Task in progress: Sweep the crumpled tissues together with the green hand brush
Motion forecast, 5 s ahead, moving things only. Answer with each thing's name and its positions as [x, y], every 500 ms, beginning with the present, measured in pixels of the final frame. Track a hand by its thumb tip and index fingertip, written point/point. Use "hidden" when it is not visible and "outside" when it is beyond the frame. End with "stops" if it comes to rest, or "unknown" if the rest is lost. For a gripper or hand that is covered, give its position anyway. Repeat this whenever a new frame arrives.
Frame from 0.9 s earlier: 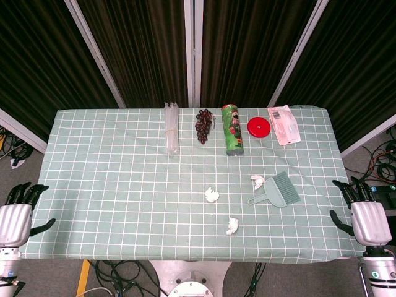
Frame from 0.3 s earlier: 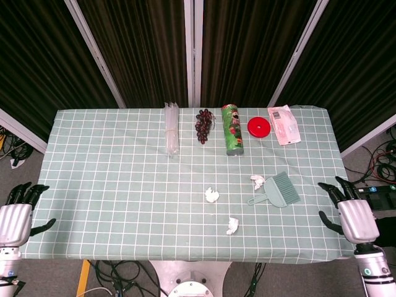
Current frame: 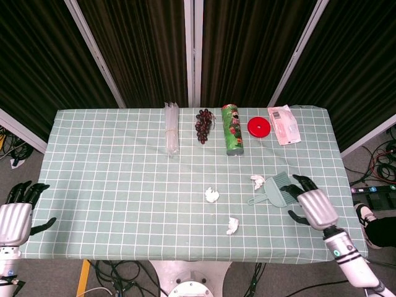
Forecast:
green hand brush: [277, 191] [277, 191] [277, 191] [277, 191] [276, 189] [276, 185] [273, 174] [246, 179] [234, 184] [238, 192] [239, 241]
crumpled white tissue: [257, 181] [257, 181] [257, 181] [257, 181] [256, 181] [256, 181] [256, 181] hidden hidden [218, 195] [218, 195]
right robot hand: [289, 211]/[280, 189] [256, 209]/[244, 195] [255, 204]/[246, 194] [254, 204]/[245, 194] [253, 202]/[245, 193] [258, 193]/[254, 184] [259, 175]/[256, 167] [233, 180]/[229, 172] [220, 187]/[216, 179] [225, 197]/[220, 190] [231, 251]/[223, 244]

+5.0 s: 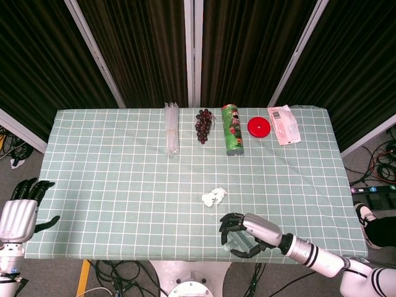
green hand brush: [239, 241] [238, 244] [227, 218] [218, 197] [226, 191] [226, 191] [228, 181] [220, 181] [216, 183] [243, 181] [267, 180]
crumpled white tissue: [218, 195] [218, 195] [216, 193] [208, 186] [206, 183] [205, 183] [205, 183] [204, 183] [200, 186] stops
crumpled white tissue: hidden hidden hidden hidden hidden [229, 179] [229, 179] hidden [210, 190] stops
right robot hand: [231, 251]/[223, 244] [230, 252]/[223, 246] [217, 236]/[210, 229] [207, 215]/[201, 208] [214, 199]/[209, 192] [215, 191]/[210, 183] [216, 180]/[211, 172] [206, 182]/[200, 174] [203, 185]/[198, 177] [230, 188]/[225, 181] [248, 195]/[234, 176]

